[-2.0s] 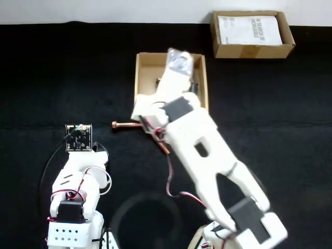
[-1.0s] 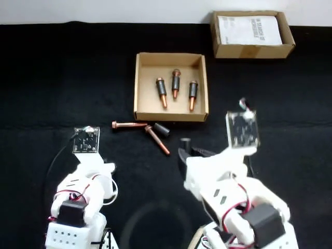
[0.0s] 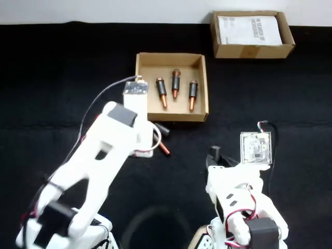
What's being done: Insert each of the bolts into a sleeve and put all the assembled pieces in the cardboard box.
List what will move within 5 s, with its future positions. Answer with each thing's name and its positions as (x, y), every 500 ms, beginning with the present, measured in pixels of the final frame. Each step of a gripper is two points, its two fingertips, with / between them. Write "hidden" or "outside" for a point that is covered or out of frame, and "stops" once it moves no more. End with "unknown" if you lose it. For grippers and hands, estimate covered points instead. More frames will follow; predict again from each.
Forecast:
black sleeve: (215, 154) (219, 155) (219, 155) (219, 154) (219, 153) (219, 150) (219, 148) (216, 139) (198, 124) (186, 114) (187, 110)
copper bolt: (157, 140) (157, 140) (156, 140) (156, 140) (155, 140) (154, 141) (152, 142) (147, 127) (147, 106) hidden hidden
left gripper: (130, 146)/(136, 147) (140, 142)/(151, 140) (141, 140)/(153, 136) (143, 138)/(155, 133) (144, 136)/(156, 130) (144, 134)/(151, 129) (145, 133)/(151, 131) (143, 117)/(149, 116) (144, 95)/(150, 95) (145, 73)/(151, 73) (147, 58)/(154, 59)
right gripper: (209, 156)/(220, 156) (213, 157)/(225, 158) (213, 156)/(225, 157) (213, 156)/(225, 157) (213, 154)/(225, 156) (213, 151)/(225, 153) (213, 149)/(224, 151) (210, 141)/(221, 141) (192, 126)/(203, 123) (181, 117)/(192, 113) (181, 113)/(192, 109)

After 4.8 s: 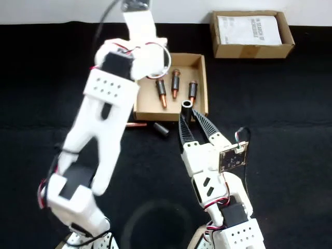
black sleeve: (187, 110) (187, 110) (187, 111) (187, 111) (187, 111) (186, 111) (186, 111) (186, 111) (187, 112) (189, 111) (186, 80)
copper bolt: hidden (157, 61) (177, 70) (187, 80) (185, 86) (185, 99) (186, 112) (186, 112) (187, 113) (189, 111) (186, 82)
left gripper: (144, 58)/(150, 59) (153, 59)/(161, 60) (173, 67)/(181, 69) (183, 77)/(192, 79) (180, 81)/(190, 84) (177, 96)/(198, 104) (173, 111)/(204, 124) (160, 118)/(187, 129) (128, 125)/(132, 126) (84, 137)/(87, 138) (74, 142)/(77, 143)
right gripper: (181, 114)/(192, 109) (181, 113)/(192, 109) (181, 113)/(192, 109) (181, 114)/(192, 110) (181, 114)/(192, 110) (181, 114)/(192, 109) (181, 114)/(192, 109) (181, 114)/(192, 109) (181, 115)/(193, 111) (184, 114)/(196, 110) (180, 83)/(192, 80)

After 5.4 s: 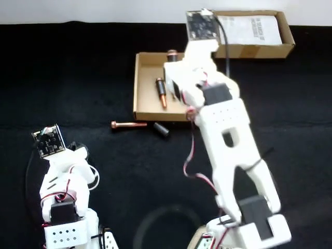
black sleeve: (173, 61) hidden hidden hidden hidden hidden hidden hidden (182, 96) hidden hidden
copper bolt: (173, 65) (186, 91) (181, 98) (181, 98) hidden hidden hidden hidden (181, 97) (181, 96) hidden
black sleeve: (161, 129) (161, 129) (161, 129) (161, 129) hidden hidden hidden hidden hidden hidden (150, 48)
right gripper: (168, 63)/(178, 61) (181, 88)/(190, 89) (176, 95)/(186, 97) (170, 100)/(184, 101) (156, 120)/(170, 118) (157, 131)/(168, 125) (157, 131)/(167, 123) (155, 124)/(163, 117) (151, 111)/(158, 106) (145, 91)/(153, 87) (143, 50)/(156, 48)

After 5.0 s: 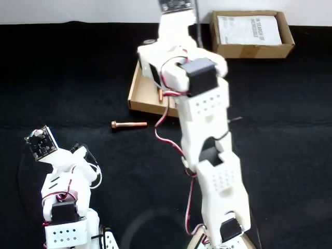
copper bolt: (129, 125) (129, 125) (129, 125) (129, 125) (129, 125) (129, 125) (130, 131) (131, 133) hidden (124, 120) (122, 110)
left gripper: (77, 145)/(81, 145) (74, 132)/(79, 129) (99, 122)/(107, 116) (113, 132)/(121, 128) (115, 128)/(124, 121) (114, 128)/(121, 121) (111, 124)/(117, 119) (116, 129)/(124, 124) (124, 151)/(140, 138) (119, 136)/(131, 124) (111, 125)/(120, 113)
right gripper: (143, 50)/(156, 48) (164, 92)/(176, 90) (190, 124)/(202, 123) (195, 151)/(205, 150) (193, 151)/(204, 150) (192, 150)/(203, 149) (190, 147)/(201, 146) stops

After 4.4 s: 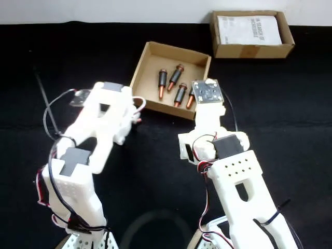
black sleeve: hidden hidden hidden hidden hidden hidden hidden hidden (178, 117) (162, 110) (160, 111)
copper bolt: (125, 122) (123, 112) (121, 104) (121, 106) (121, 107) (120, 109) (117, 120) (121, 107) (121, 95) (119, 94) (131, 90)
left gripper: (121, 138)/(133, 126) (113, 127)/(122, 115) (105, 118)/(112, 106) (104, 114)/(108, 101) (105, 111)/(109, 101) (106, 108)/(110, 102) (107, 115)/(112, 110) (118, 96)/(124, 96) (118, 84)/(124, 84) (113, 84)/(120, 81) (124, 82)/(133, 81)
right gripper: (189, 146)/(200, 145) (189, 148)/(200, 147) (189, 150)/(200, 148) (189, 150)/(200, 149) (189, 150)/(200, 149) (189, 151)/(200, 150) (190, 154)/(201, 153) (184, 138)/(195, 137) (171, 118)/(183, 116) (155, 111)/(168, 108) (153, 112)/(166, 109)

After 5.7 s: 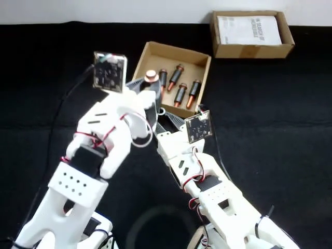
black sleeve: (161, 115) (161, 115) (161, 115) hidden hidden hidden (161, 116) (165, 114) (175, 107) (184, 96) hidden
copper bolt: (153, 85) (155, 87) (157, 90) (159, 93) (161, 97) (162, 105) (162, 115) (165, 115) (175, 108) (181, 96) (177, 94)
left gripper: (146, 79)/(156, 82) (148, 81)/(158, 84) (150, 82)/(161, 86) (152, 86)/(163, 90) (154, 90)/(165, 94) (155, 99)/(170, 104) (149, 112)/(172, 117) (140, 114)/(156, 117) (126, 114)/(130, 115) (97, 119)/(100, 119) (89, 117)/(92, 117)
right gripper: (155, 117)/(167, 113) (155, 117)/(167, 113) (155, 117)/(167, 113) (155, 117)/(167, 113) (155, 117)/(167, 113) (155, 117)/(167, 113) (155, 117)/(167, 114) (158, 115)/(171, 112) (167, 106)/(181, 105) (175, 92)/(188, 93) (174, 87)/(184, 88)

